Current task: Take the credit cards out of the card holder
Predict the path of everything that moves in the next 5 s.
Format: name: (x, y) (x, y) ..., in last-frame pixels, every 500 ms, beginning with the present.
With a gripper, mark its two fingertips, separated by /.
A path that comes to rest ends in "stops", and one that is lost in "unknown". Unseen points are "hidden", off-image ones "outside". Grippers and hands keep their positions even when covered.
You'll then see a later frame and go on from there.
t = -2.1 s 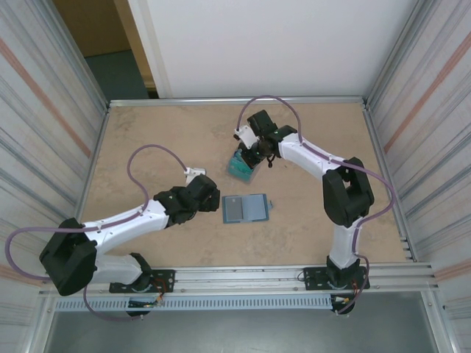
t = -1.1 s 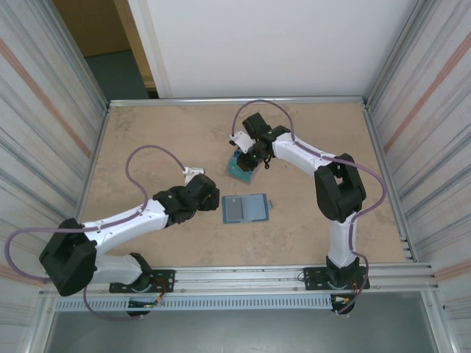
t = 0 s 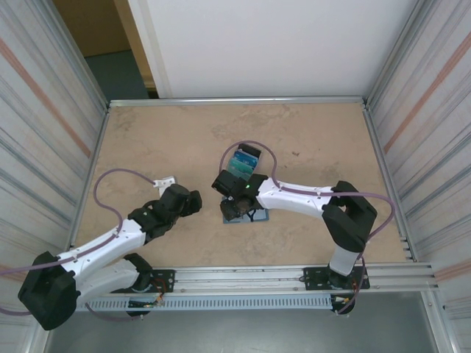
robot's left gripper: (169, 200)/(194, 193) (170, 202)/(195, 195) (171, 203)/(196, 196) (171, 203)/(196, 196) (174, 199)/(200, 193) (188, 197)/(214, 196) (190, 197)/(216, 196) (195, 199)/(221, 199) (199, 202)/(225, 205) (200, 207)/(225, 210) (200, 207)/(225, 210)
robot's right gripper: (228, 210)/(240, 204) (227, 216)/(239, 210) (226, 216)/(238, 210) (230, 213)/(238, 210) (235, 212)/(238, 212) (235, 215)/(239, 213) (246, 212)/(252, 211) (255, 207)/(263, 206) (262, 195)/(267, 195) (249, 206)/(253, 207) (242, 209)/(245, 210)

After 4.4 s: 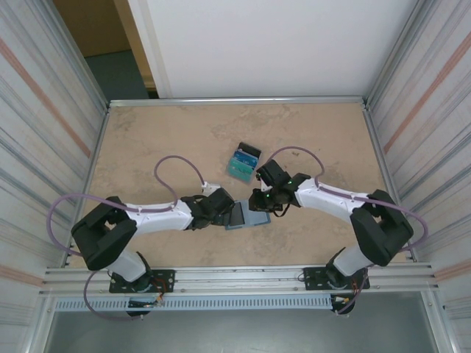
black credit card: (235, 214) (235, 214) (235, 214) (235, 214) (235, 214) (235, 214) (239, 213) (243, 212) (245, 210) (247, 208) (242, 210)
robot's left gripper: (200, 206)/(226, 210) (200, 207)/(225, 210) (200, 207)/(225, 210) (200, 208)/(225, 210) (200, 208)/(225, 211) (199, 207)/(224, 210) (199, 207)/(224, 210) (202, 200)/(227, 205) (211, 197)/(235, 205) stops
robot's right gripper: (251, 205)/(255, 205) (242, 209)/(245, 209) (242, 209)/(244, 209) (241, 210)/(243, 210) (240, 209)/(242, 210) (241, 209)/(241, 209) (248, 206)/(248, 206) (251, 207)/(252, 207) (252, 207)/(252, 207) (251, 203)/(252, 204) (244, 203)/(246, 204)

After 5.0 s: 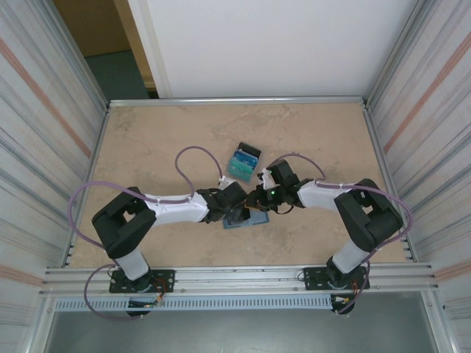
black credit card: (242, 210) (245, 210) (261, 206) (266, 184) (267, 163) (259, 148) (254, 143) (253, 144) (254, 146) (251, 148) (250, 148)
robot's left gripper: (212, 198)/(236, 206) (212, 198)/(236, 206) (210, 195)/(234, 203) (208, 189)/(232, 198) (199, 187)/(225, 191) (192, 190)/(218, 191) (191, 190)/(217, 191) (190, 190)/(217, 192) (189, 190)/(216, 191) (188, 191)/(215, 191) (176, 194)/(202, 189)
robot's right gripper: (244, 203)/(246, 204) (248, 204)/(249, 204) (262, 200)/(262, 200) (269, 183)/(269, 183) (268, 157)/(268, 156) (260, 142)/(260, 142) (255, 136)/(255, 136) (254, 139)/(255, 139) (253, 142)/(255, 140) (251, 144)/(256, 141) (244, 161)/(253, 156)

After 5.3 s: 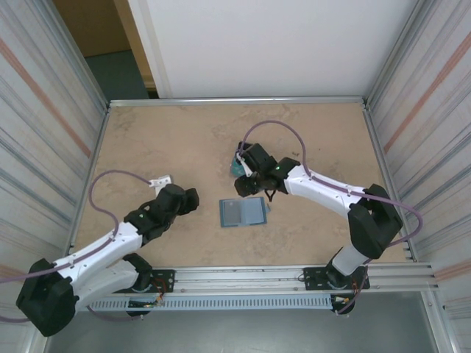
robot's left gripper: (166, 198)/(191, 191) (161, 202)/(185, 192) (159, 202)/(182, 192) (159, 203)/(182, 192) (159, 205)/(182, 194) (160, 204)/(183, 193) (166, 200)/(190, 192) (189, 191)/(215, 190) (202, 194)/(227, 198) (207, 204)/(231, 211) (210, 209)/(236, 215)
robot's right gripper: (240, 185)/(251, 180) (231, 206)/(243, 201) (225, 216)/(235, 212) (222, 220)/(233, 215) (223, 218)/(233, 214) (228, 214)/(232, 213) (234, 213)/(237, 212) (243, 211)/(249, 209) (258, 209)/(264, 208) (264, 201)/(271, 201) (256, 199)/(259, 199)

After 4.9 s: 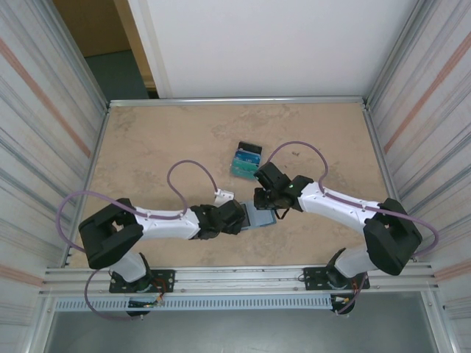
robot's left gripper: (212, 209)/(237, 216) (206, 202)/(232, 206) (207, 206)/(232, 210) stops
robot's right gripper: (258, 199)/(262, 199) (251, 203)/(252, 203) (246, 209)/(248, 209) (245, 211)/(247, 212) (245, 213)/(248, 213) (243, 212)/(245, 213) (244, 211)/(244, 211) (247, 210)/(248, 210) (246, 209)/(247, 209) (246, 209)/(247, 209) (249, 207)/(250, 207)

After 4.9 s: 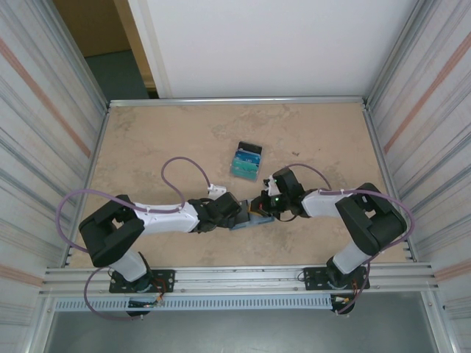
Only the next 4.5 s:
black credit card: (241, 213) (247, 210) (251, 211) (251, 211) (252, 210) (252, 210) (256, 207) (260, 203) (261, 175) (258, 149)
robot's left gripper: (205, 207)/(230, 211) (204, 205)/(230, 209) (204, 201)/(229, 206) (221, 196)/(245, 205) (219, 198)/(243, 209) (219, 199)/(243, 209) (218, 200)/(242, 209) (212, 199)/(236, 207) (211, 196)/(236, 202) (210, 197)/(235, 202)
robot's right gripper: (249, 208)/(249, 208) (255, 207)/(255, 207) (259, 207)/(259, 208) (258, 207)/(258, 208) (261, 207)/(261, 207) (257, 208)/(259, 209) (254, 207)/(254, 207) (261, 201)/(261, 201) (265, 168)/(265, 168) (260, 145)/(260, 145)

